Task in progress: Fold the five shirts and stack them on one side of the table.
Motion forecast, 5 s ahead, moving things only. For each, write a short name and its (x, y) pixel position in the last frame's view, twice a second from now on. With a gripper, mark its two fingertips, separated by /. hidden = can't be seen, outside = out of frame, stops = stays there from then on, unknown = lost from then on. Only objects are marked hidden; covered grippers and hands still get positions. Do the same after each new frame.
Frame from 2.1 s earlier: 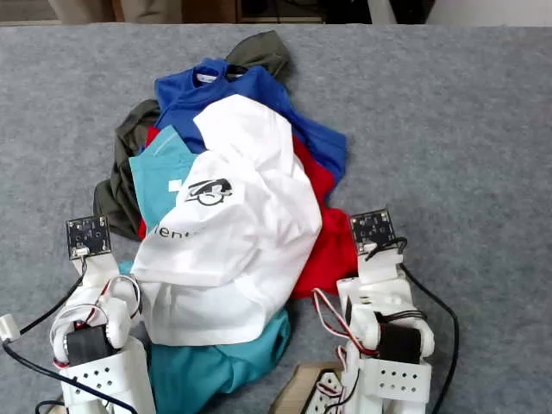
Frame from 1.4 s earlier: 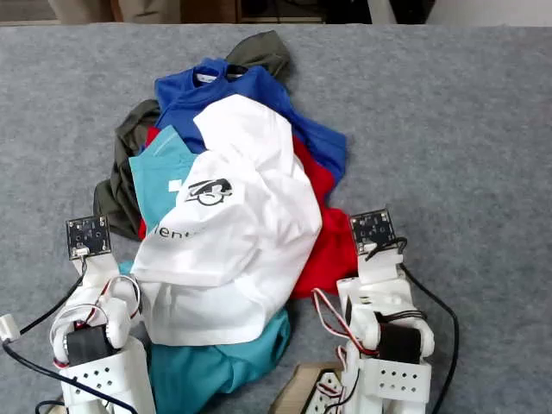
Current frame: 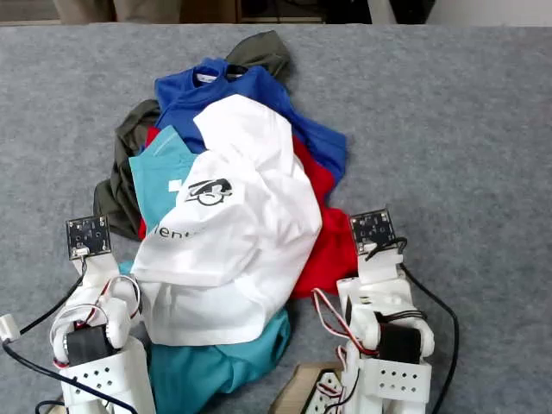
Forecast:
left gripper: (107, 288)/(100, 289) (107, 288)/(100, 289) (107, 288)/(100, 289) (107, 288)/(100, 289) (107, 288)/(100, 289) (82, 261)/(76, 262) (32, 197)/(26, 198) (6, 131)/(3, 132) (70, 118)/(47, 126) (180, 146)/(127, 156) (221, 172)/(172, 174)

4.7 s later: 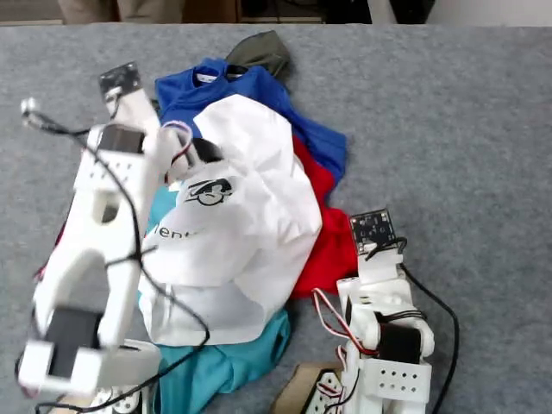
white printed T-shirt: (226, 231) (226, 231) (226, 231) (226, 231) (226, 231) (226, 231) (226, 231) (225, 230) (236, 227) (289, 195) (440, 195)
left gripper: (222, 158)/(160, 166) (221, 182)/(181, 179) (200, 206)/(188, 201) (229, 195)/(195, 188) (183, 180)/(129, 178) (130, 174)/(67, 183) (100, 184)/(39, 204) (83, 190)/(24, 217) (82, 196)/(22, 221) (84, 198)/(23, 222) (178, 191)/(116, 185)
right gripper: (366, 282)/(373, 281) (366, 282)/(373, 281) (366, 282)/(373, 281) (366, 282)/(373, 281) (350, 241)/(365, 236) (312, 211)/(333, 200) (244, 214)/(270, 194) (231, 194)/(246, 183) (285, 150)/(292, 147) (409, 110)/(416, 111) outside

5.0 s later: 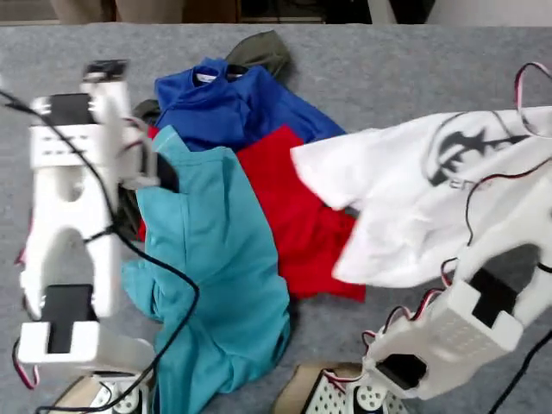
white printed T-shirt: (440, 195) (425, 193) (417, 191) stops
teal shirt: (208, 273) (208, 273) (207, 273) (202, 262) (119, 230) (72, 238) (71, 238) (70, 238) (69, 238) (65, 240) (64, 241)
red shirt: (257, 214) (257, 214) (257, 214) (252, 207) (131, 164) (60, 168) (56, 171) (52, 173) (47, 176) (30, 188) (32, 191)
blue shirt: (243, 135) (243, 135) (243, 135) (239, 133) (98, 107) (22, 134) (21, 133) (20, 132) (19, 131) (2, 103) hidden
dark olive shirt: (185, 138) (185, 138) (185, 138) (183, 136) (176, 116) (171, 113) (162, 117) (154, 120) (145, 124) (52, 146) (27, 150)
left gripper: (178, 191)/(116, 185) (267, 164)/(200, 164) (253, 162)/(203, 158) (193, 147)/(185, 145) (7, 143)/(0, 147) outside outside outside (93, 119)/(85, 121) outside outside
right gripper: outside (499, 143)/(505, 147) (436, 143)/(442, 145) (436, 143)/(442, 145) (436, 143)/(442, 145) (436, 143)/(442, 145) (435, 143)/(442, 145) (434, 143)/(441, 145) (434, 143)/(441, 145) (434, 143)/(441, 145) (427, 144)/(434, 145)

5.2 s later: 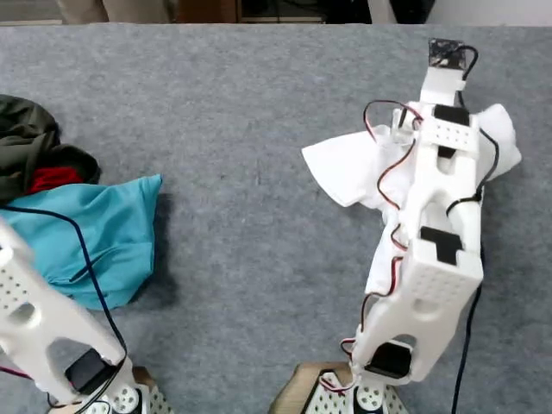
white printed T-shirt: (412, 190) (407, 192) (405, 192) (405, 192) (399, 191) (389, 190) (288, 189) (164, 188) (249, 208) (292, 217) (295, 217)
teal shirt: (64, 241) (64, 241) (55, 239) (19, 179) (4, 141) (11, 142) stops
red shirt: (36, 191) (36, 191) (35, 192) (22, 201) (20, 212) (31, 219) stops
dark olive shirt: (29, 148) (29, 148) (29, 148) (31, 148) (36, 152) (40, 159) stops
left gripper: outside (87, 249)/(30, 278) (47, 251)/(20, 266) outside outside (7, 171)/(0, 180) (6, 176)/(0, 187) (4, 183)/(0, 195) (55, 178)/(27, 189) (97, 185)/(41, 193) (14, 211)/(0, 233)
right gripper: (423, 144)/(430, 145) (429, 131)/(436, 132) (430, 129)/(436, 129) (427, 131)/(434, 132) (401, 129)/(408, 129) (357, 125)/(364, 123) (279, 80)/(288, 77) (191, 24)/(203, 21) (348, 136)/(356, 138) (445, 199)/(464, 208) (398, 169)/(425, 166)

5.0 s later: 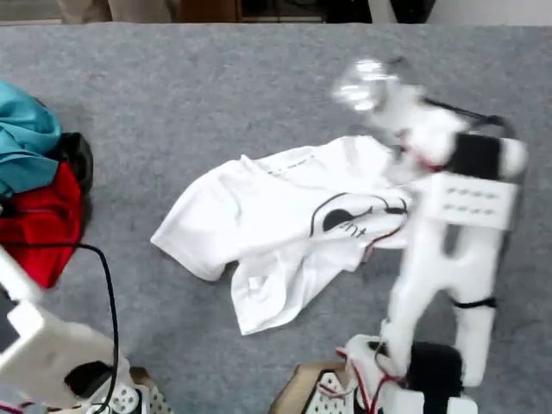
white printed T-shirt: (295, 217) (295, 217) (295, 217) (295, 217) (295, 217) (295, 217) (295, 217) (299, 216) (320, 203) (351, 184) (362, 179)
left gripper: (14, 211)/(0, 233) outside outside outside outside outside outside outside outside (242, 207)/(187, 204) (262, 184)/(212, 182)
right gripper: (398, 169)/(425, 166) (204, 237)/(212, 208) (153, 254)/(156, 225) (163, 241)/(164, 219) (163, 239)/(163, 223) (162, 237)/(162, 228) (170, 227)/(170, 220) (177, 197)/(178, 190) (257, 159)/(260, 155) (386, 117)/(392, 117) (434, 109)/(441, 111)

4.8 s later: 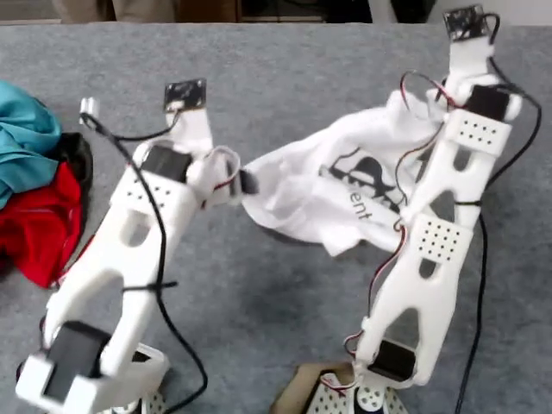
white printed T-shirt: (363, 179) (361, 179) (361, 179) (359, 179) (357, 178) (354, 152) (349, 119) (351, 140) (346, 204) (320, 198) (300, 173)
left gripper: (257, 191)/(198, 191) (269, 175)/(231, 169) (256, 167)/(235, 156) (250, 164)/(236, 157) (244, 161)/(238, 157) (209, 121)/(200, 117) (165, 71)/(153, 68) (115, 77)/(101, 72) (91, 143)/(77, 141) (116, 145)/(105, 146) (136, 98)/(127, 99)
right gripper: (435, 105)/(442, 107) (432, 116)/(439, 117) (432, 116)/(439, 117) (432, 116)/(439, 117) (432, 116)/(439, 117) (453, 78)/(461, 78) (478, 30)/(488, 29) (517, 36)/(524, 35) (550, 70)/(550, 72) (520, 37)/(522, 39) (441, 17)/(446, 17)

